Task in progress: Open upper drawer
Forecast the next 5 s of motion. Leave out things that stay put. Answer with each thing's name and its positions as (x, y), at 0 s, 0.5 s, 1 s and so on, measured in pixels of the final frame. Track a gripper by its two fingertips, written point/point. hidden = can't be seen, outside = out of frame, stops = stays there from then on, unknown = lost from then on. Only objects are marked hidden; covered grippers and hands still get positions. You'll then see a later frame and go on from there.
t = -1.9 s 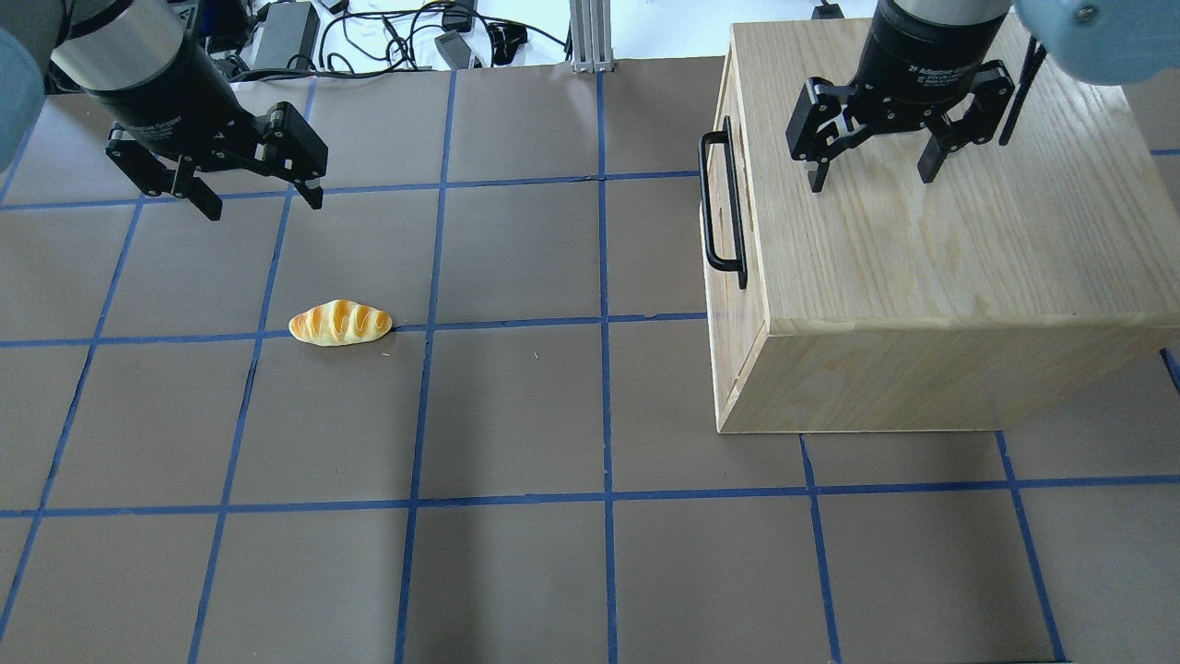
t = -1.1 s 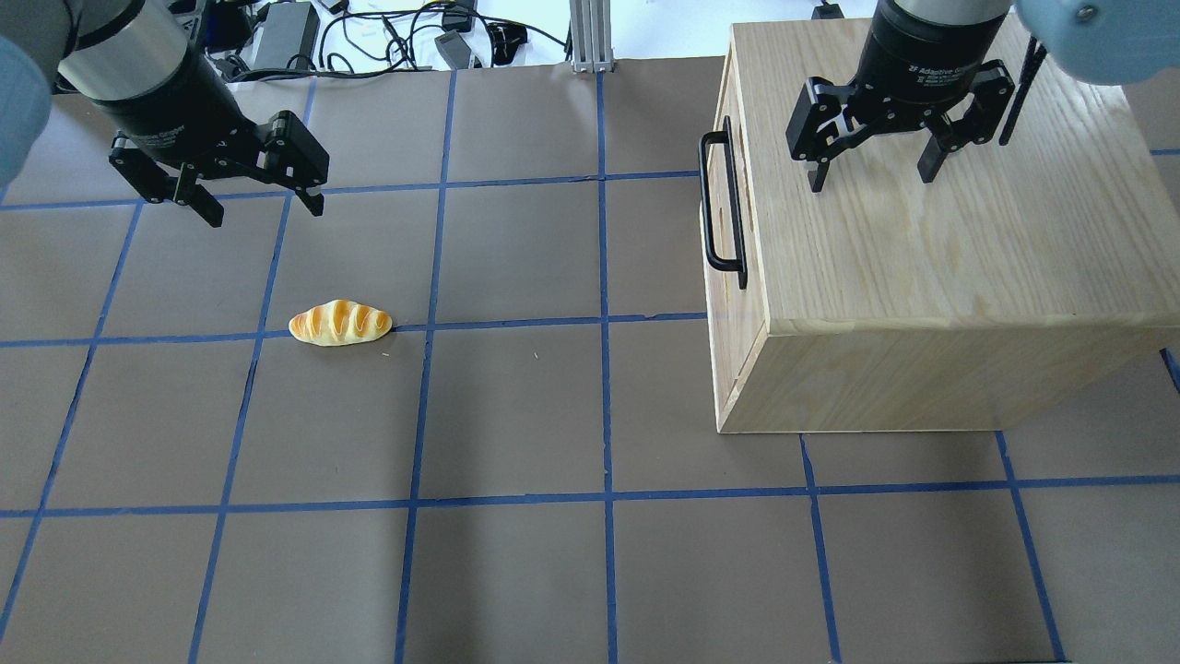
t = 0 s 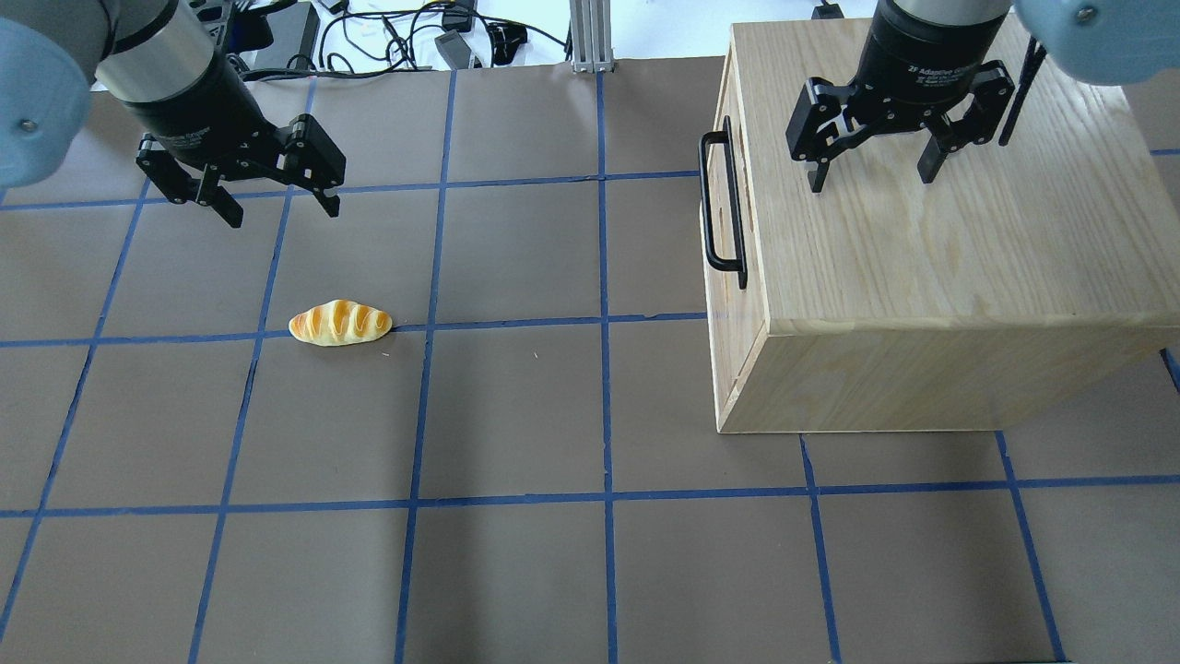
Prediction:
robot's left gripper: (241, 220)/(332, 210) (261, 210)/(352, 200) (371, 210)/(458, 190) (493, 207)/(575, 186) (559, 204)/(638, 186) (595, 204)/(672, 186) (625, 208)/(702, 187) (637, 216)/(714, 195) (636, 218)/(712, 199) (624, 214)/(700, 197) (617, 210)/(693, 195)

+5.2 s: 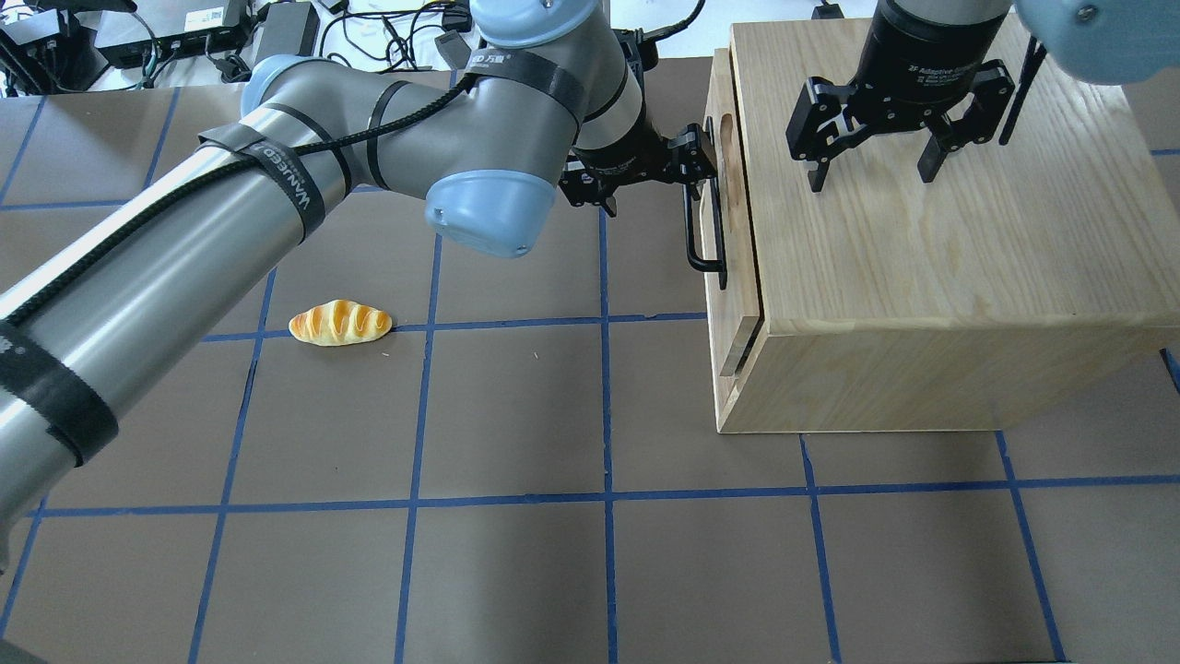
wooden upper drawer with black handle: (868, 207) (859, 207) (837, 207) (837, 207) (837, 207) (837, 207) (837, 207) (837, 207) (835, 207) (830, 207) (817, 208)
robot's left gripper: (615, 208)/(692, 193) (598, 203)/(676, 190) (573, 196)/(652, 186) (550, 191)/(629, 182) (563, 194)/(642, 183) (580, 194)/(659, 180) (586, 197)/(665, 182) (585, 199)/(662, 185) (581, 199)/(658, 186) (576, 200)/(652, 188) (562, 192)/(639, 182)

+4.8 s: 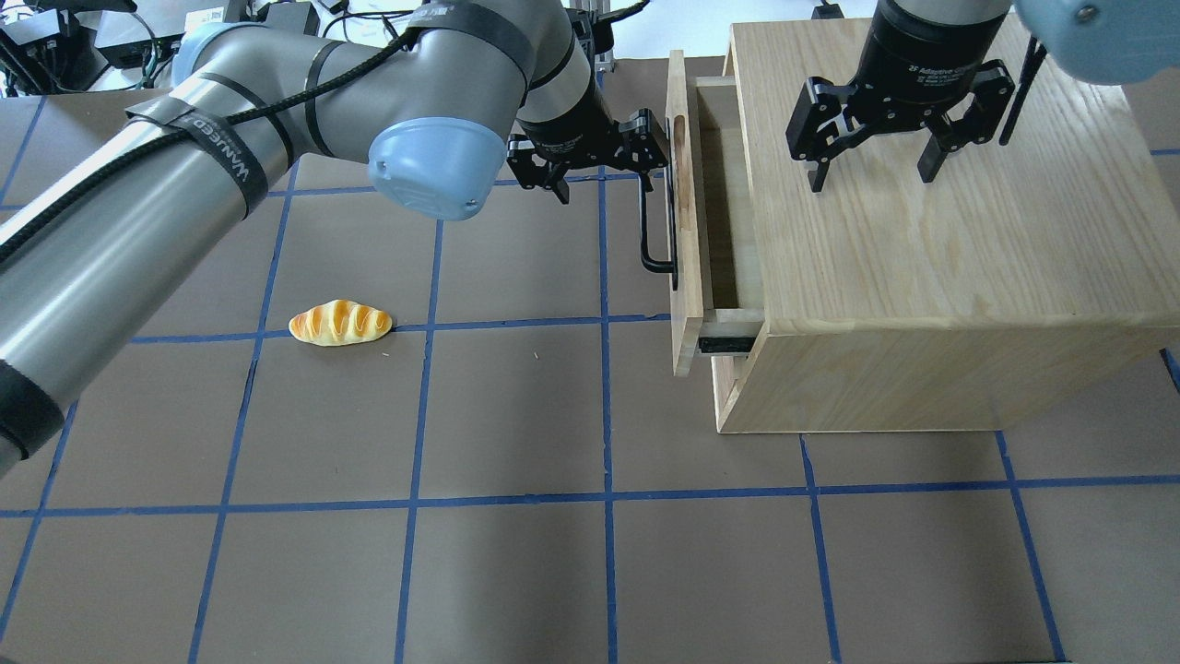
wooden upper drawer with black handle: (822, 208) (810, 208) (800, 208) (775, 208) (752, 210) (737, 210) (723, 210) (710, 210) stops
robot's left gripper: (567, 195)/(643, 184) (555, 191)/(632, 182) (544, 188)/(621, 181) (524, 181)/(601, 176) (501, 174)/(577, 170) (485, 167)/(560, 164) (473, 163)/(548, 163) (457, 162)/(533, 162) (395, 157)/(480, 153) (270, 171)/(366, 165) (196, 181)/(298, 181)

